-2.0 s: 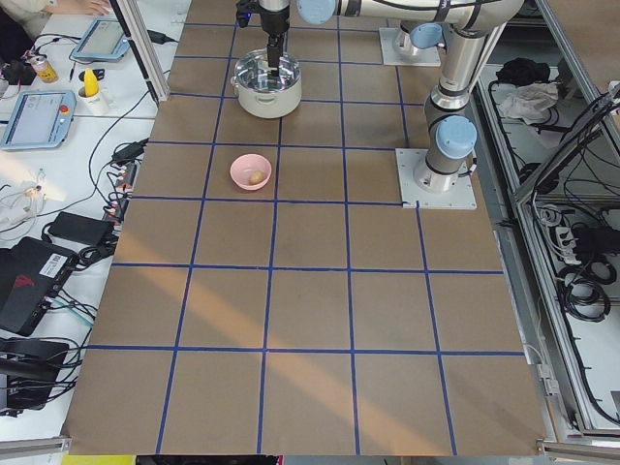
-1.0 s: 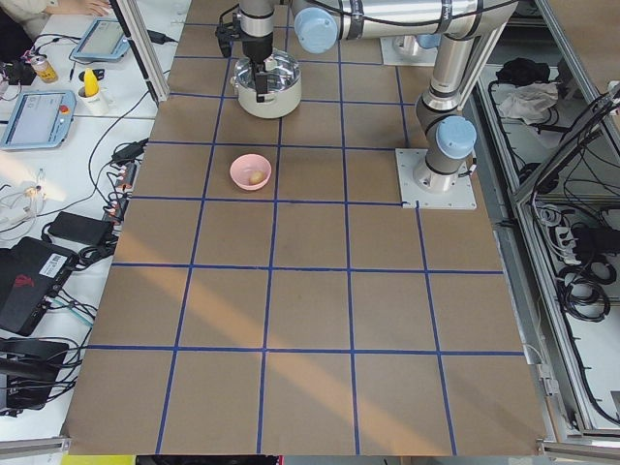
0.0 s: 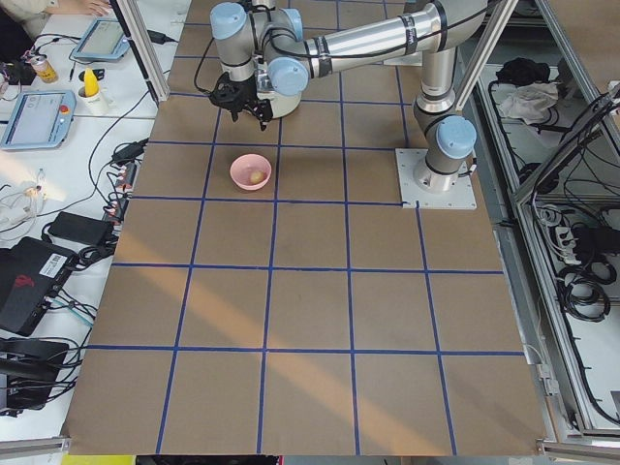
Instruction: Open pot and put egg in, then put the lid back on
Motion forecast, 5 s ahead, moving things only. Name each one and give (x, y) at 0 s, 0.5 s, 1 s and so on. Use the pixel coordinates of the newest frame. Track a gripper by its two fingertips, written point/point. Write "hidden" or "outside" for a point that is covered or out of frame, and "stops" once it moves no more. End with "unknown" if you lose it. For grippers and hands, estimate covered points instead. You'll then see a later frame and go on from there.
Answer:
glass pot lid: (266, 70) (266, 69) (266, 69) (268, 50) (270, 26) (271, 8) stops
robot's left gripper: (263, 130)/(237, 122) (251, 148)/(228, 143) (251, 156)/(233, 153) (253, 162)/(236, 160) (256, 166)/(240, 164) (259, 169)/(244, 167) (261, 173)/(246, 172) (261, 176)/(246, 174) (260, 176)/(248, 175) (259, 175)/(248, 175) (257, 167)/(246, 167)
robot's right gripper: (261, 64)/(269, 53) (264, 69)/(270, 59) (267, 67)/(272, 61) (266, 49)/(270, 43) (264, 10)/(267, 4) (270, 5)/outside stops

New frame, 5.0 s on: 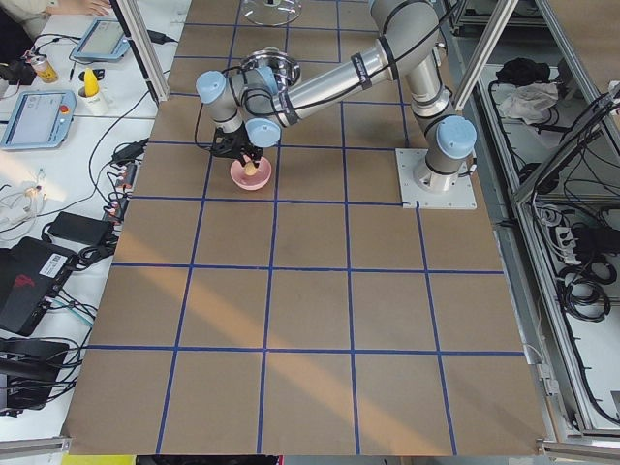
brown egg: (250, 169) (249, 141) (249, 109) (253, 83) (258, 66) (262, 79) (263, 85) hidden hidden hidden hidden
glass pot lid: (271, 8) (271, 8) (271, 8) (271, 8) hidden (271, 8) (271, 8) hidden (270, 12) (266, 31) (266, 44)
robot's left gripper: (257, 167)/(246, 167) (257, 147)/(245, 146) (256, 108)/(243, 106) (259, 80)/(248, 76) (264, 68)/(253, 64) (268, 75)/(258, 72) (273, 71)/(252, 63) (265, 66)/(247, 51) (251, 83)/(241, 64) (258, 82)/(256, 63) (269, 79)/(268, 62)
robot's right gripper: (270, 5)/outside (271, 5)/outside (271, 5)/outside (272, 5)/outside (272, 6)/outside (272, 6)/outside (272, 6)/(273, 0) (271, 6)/(273, 0) (267, 11)/(271, 5) (261, 27)/(267, 22) (253, 48)/(261, 44)

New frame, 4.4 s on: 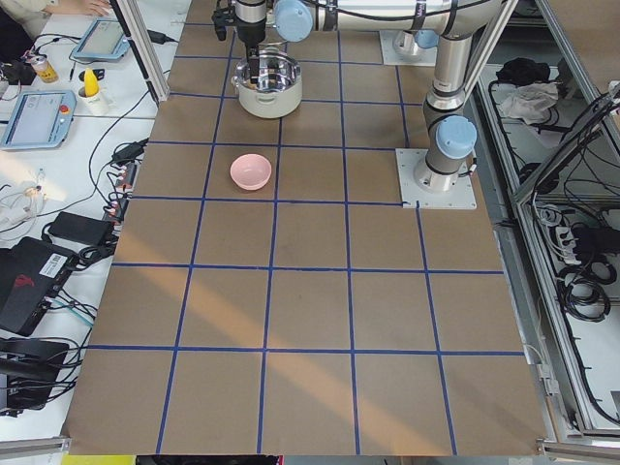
glass pot lid: (266, 27) (266, 41) (266, 55) (266, 66) stops
robot's left gripper: (254, 83)/(251, 63) (267, 78)/(265, 61) (277, 80)/(276, 61) stops
robot's right gripper: (264, 23)/(269, 17) (254, 44)/(262, 39) (257, 56)/(265, 52) (261, 59)/(269, 55) (263, 61)/(271, 57) (264, 64)/(272, 59) (264, 64)/(272, 60) (264, 65)/(272, 60) (261, 64)/(272, 57) (260, 36)/(270, 26) outside

